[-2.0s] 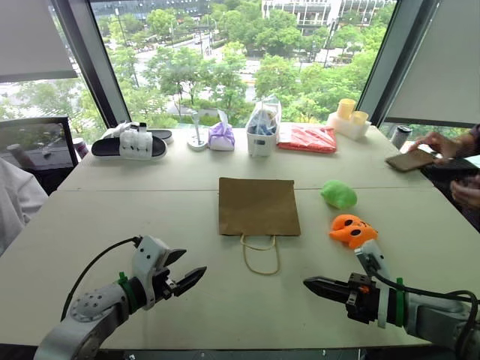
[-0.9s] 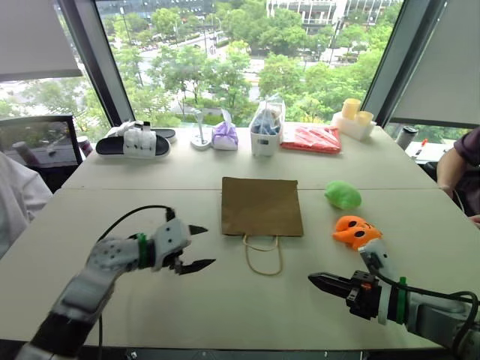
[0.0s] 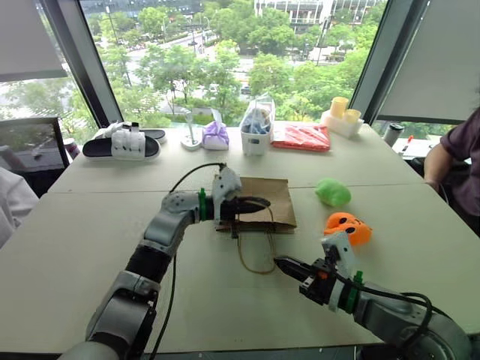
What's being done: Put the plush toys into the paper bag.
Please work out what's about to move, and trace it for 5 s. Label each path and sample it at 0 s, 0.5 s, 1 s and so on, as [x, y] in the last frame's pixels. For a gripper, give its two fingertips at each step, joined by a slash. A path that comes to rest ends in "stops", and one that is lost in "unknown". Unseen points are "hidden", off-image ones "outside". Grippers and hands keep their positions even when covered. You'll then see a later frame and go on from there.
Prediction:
orange plush toy: [348, 229] [343, 227] [343, 227] [343, 227] [343, 227] [343, 227] [347, 229] [319, 220] [272, 211] [264, 212] [255, 212]
left gripper: [270, 202]/[269, 205] [271, 194]/[271, 197] [284, 160]/[286, 164] [280, 148]/[281, 150] [269, 154]/[271, 156] [280, 160]/[281, 162] [278, 161]/[279, 163] [281, 154]/[282, 156] [290, 149]/[291, 151] [276, 145]/[278, 147] [275, 146]/[276, 148]
right gripper: [273, 259]/[276, 257] [251, 227]/[254, 225] [246, 219]/[249, 217] [247, 222]/[251, 220] [269, 218]/[272, 214] [327, 224]/[350, 217] [338, 228]/[352, 221] [312, 221]/[321, 214] [267, 214]/[274, 203] [269, 213]/[283, 196] [317, 178]/[345, 175]

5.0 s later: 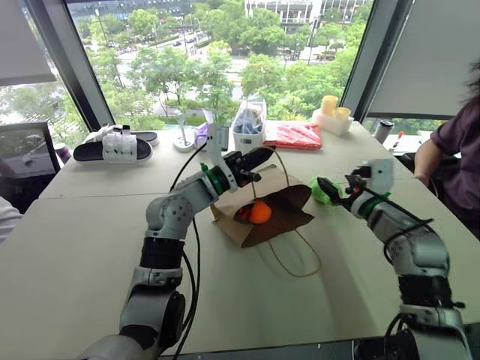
brown paper bag: [260, 206] [263, 204] [262, 202] [259, 202] [257, 203] [257, 204] [262, 201] [263, 200] [263, 200] [257, 216] [254, 213]
green plush toy: [325, 191] [327, 191] [349, 182] [308, 190] [267, 199] [266, 201] [275, 196] [276, 195] [277, 195] [273, 202] [269, 200]
left gripper: [275, 146]/[276, 148] [265, 148]/[266, 150] [263, 142]/[264, 145] [270, 137]/[271, 139] [277, 132]/[278, 134] [272, 128]/[273, 130] [268, 127]/[269, 129] [267, 128]/[269, 130] [262, 132]/[263, 135] [255, 133]/[256, 135] [231, 134]/[232, 136]
right gripper: [317, 178]/[345, 175] [311, 191]/[318, 178] [345, 187]/[354, 176] [302, 194]/[312, 183] [259, 202]/[271, 189] [278, 205]/[298, 192] [312, 250]/[335, 245] [300, 239]/[303, 238] [305, 200]/[308, 199] [303, 191]/[306, 189] [300, 195]/[304, 193]

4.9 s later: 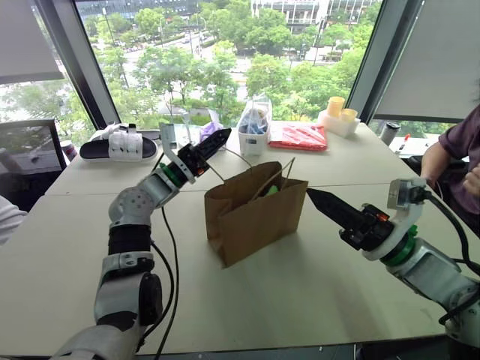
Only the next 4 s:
brown paper bag: [255, 213] [252, 211] [247, 210] [249, 211] [250, 213] [254, 217] [277, 211] [279, 209] [272, 206]
green plush toy: [270, 201] [265, 196] [260, 196] [261, 196] [260, 195] hidden hidden hidden hidden
left gripper: [229, 128]/[231, 130] [235, 155]/[236, 157] [208, 170]/[215, 173] [206, 202]/[220, 216] [221, 204]/[241, 224] [239, 211]/[242, 214] [254, 197]/[257, 200] [254, 188]/[263, 210] [218, 173]/[229, 190]
right gripper: [306, 190]/[308, 188] [277, 218]/[287, 214] [261, 226]/[270, 219] [246, 225]/[253, 222] [239, 221]/[245, 219] [245, 214]/[249, 211] [273, 252]/[276, 250] [280, 258]/[283, 257] [282, 243]/[285, 241]

